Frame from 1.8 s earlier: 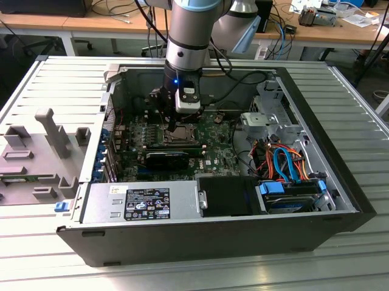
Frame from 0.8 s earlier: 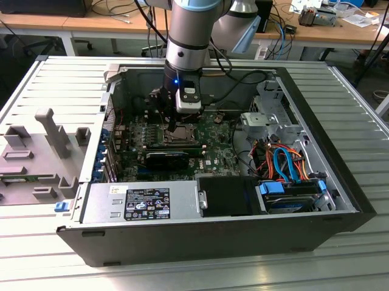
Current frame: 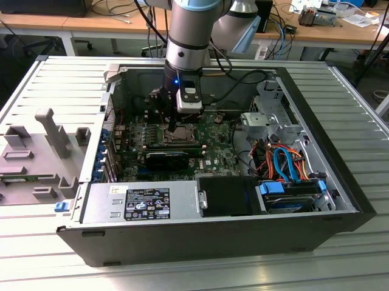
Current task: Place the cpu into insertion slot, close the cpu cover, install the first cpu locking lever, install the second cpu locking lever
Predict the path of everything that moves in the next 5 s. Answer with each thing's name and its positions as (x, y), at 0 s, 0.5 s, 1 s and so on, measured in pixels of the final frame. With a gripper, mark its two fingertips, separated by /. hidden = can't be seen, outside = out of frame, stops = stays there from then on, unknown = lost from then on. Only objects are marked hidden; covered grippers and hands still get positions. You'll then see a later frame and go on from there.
gripper: (173, 131)/(172, 131) (173, 131)/(172, 131) (173, 131)/(172, 131) (173, 131)/(172, 131) (173, 131)/(172, 131) (173, 131)/(173, 131) (173, 129)/(172, 129) (172, 123)/(172, 123) stops

